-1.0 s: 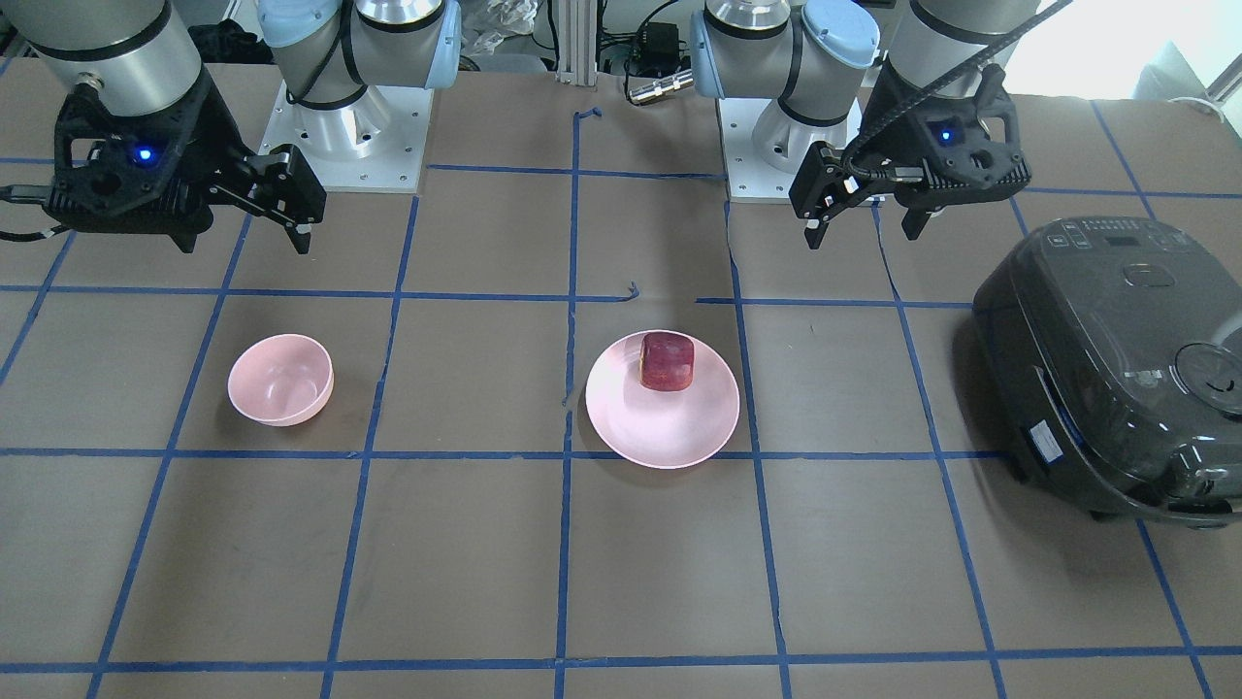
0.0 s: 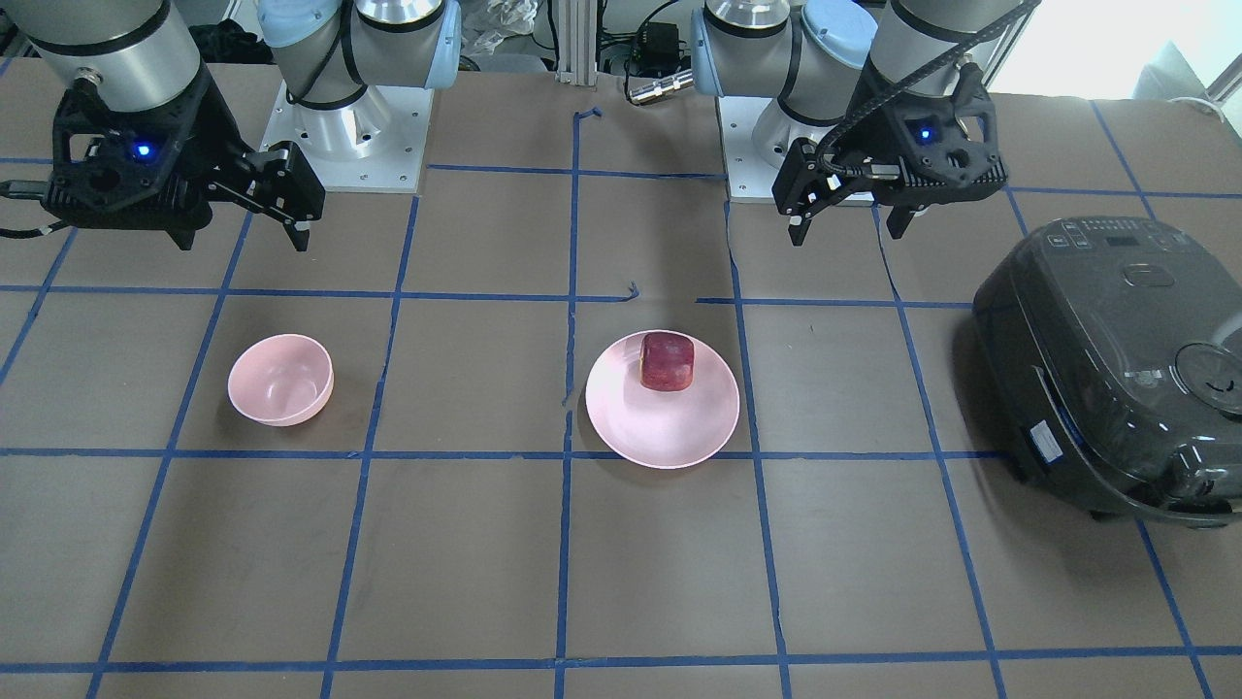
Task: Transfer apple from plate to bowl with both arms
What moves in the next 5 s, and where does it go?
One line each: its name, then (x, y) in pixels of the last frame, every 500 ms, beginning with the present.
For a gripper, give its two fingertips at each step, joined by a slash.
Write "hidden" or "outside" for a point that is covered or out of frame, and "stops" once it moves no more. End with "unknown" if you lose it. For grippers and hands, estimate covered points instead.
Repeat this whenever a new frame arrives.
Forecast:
small pink bowl: (279, 379) (279, 379) (279, 379) (279, 379) (279, 379) (279, 379) (279, 379) (279, 379) (279, 379) (281, 389) (326, 388)
robot's left gripper: (888, 230)/(799, 238) (883, 228)/(794, 235) (885, 227)/(795, 234) (884, 234)/(794, 240) (889, 236)/(800, 243) (852, 240)/(768, 250) (761, 276)/(688, 292) (703, 340)/(635, 350) (692, 364)/(626, 367) (692, 360)/(630, 362) (685, 365)/(637, 366)
robot's right gripper: (301, 243)/(196, 242) (304, 245)/(201, 244) (310, 259)/(209, 257) (320, 278)/(222, 276) (323, 252)/(224, 252) (279, 322)/(182, 322) (250, 374)/(163, 378) (260, 386)/(188, 391) (256, 393)/(220, 395) (230, 398)/(226, 398) (331, 392)/(327, 393)

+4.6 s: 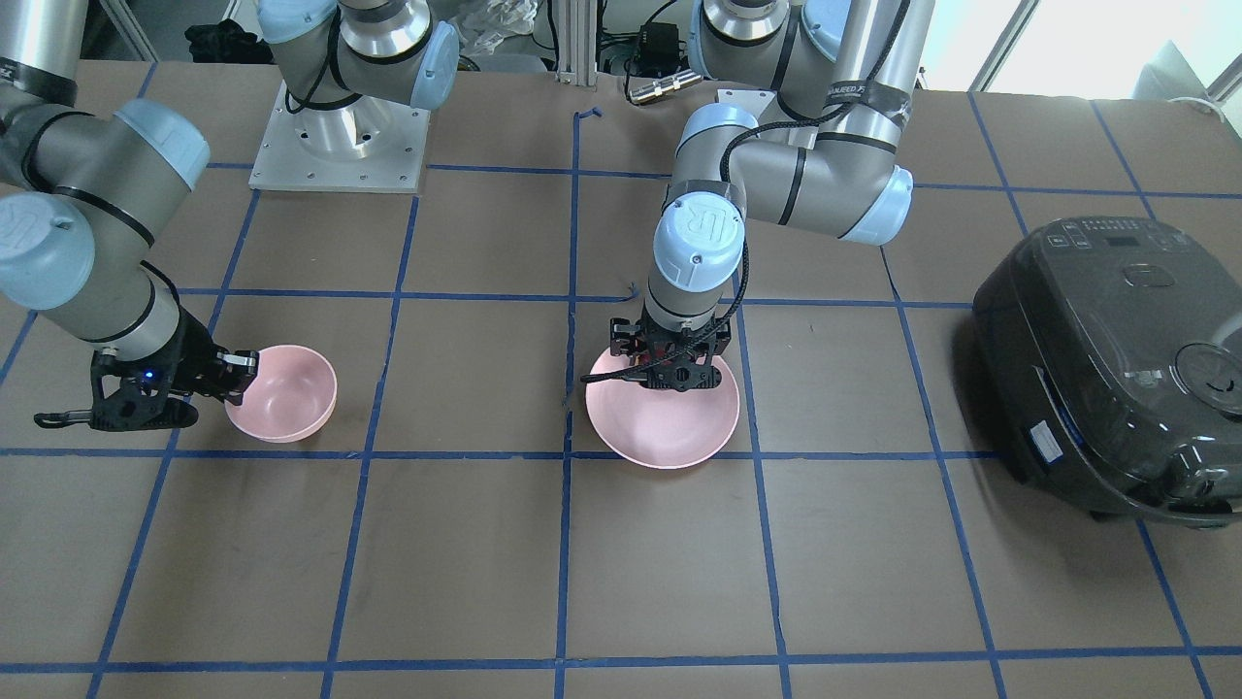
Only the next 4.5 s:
red apple: (668, 361) (646, 364) (623, 367) (595, 369) (511, 365) (475, 367) (465, 372) stops
small pink bowl: (281, 392) (344, 386) (406, 380) (462, 375) stops
robot's left gripper: (689, 359)/(634, 361) (686, 371)/(636, 372) (679, 369)/(625, 378) (610, 350)/(563, 373) (518, 343)/(476, 371) (476, 349)/(436, 376) (494, 351)/(437, 386) (519, 337)/(448, 362) (600, 259)/(515, 268) (774, 257)/(682, 245)
robot's right gripper: (242, 397)/(238, 397) (367, 390)/(363, 390) (419, 375)/(415, 376) (414, 386)/(375, 391) (300, 383)/(218, 382) (219, 323)/(123, 314) (203, 291)/(101, 280) (205, 253)/(97, 243) (299, 227)/(189, 229) (321, 217)/(211, 222)

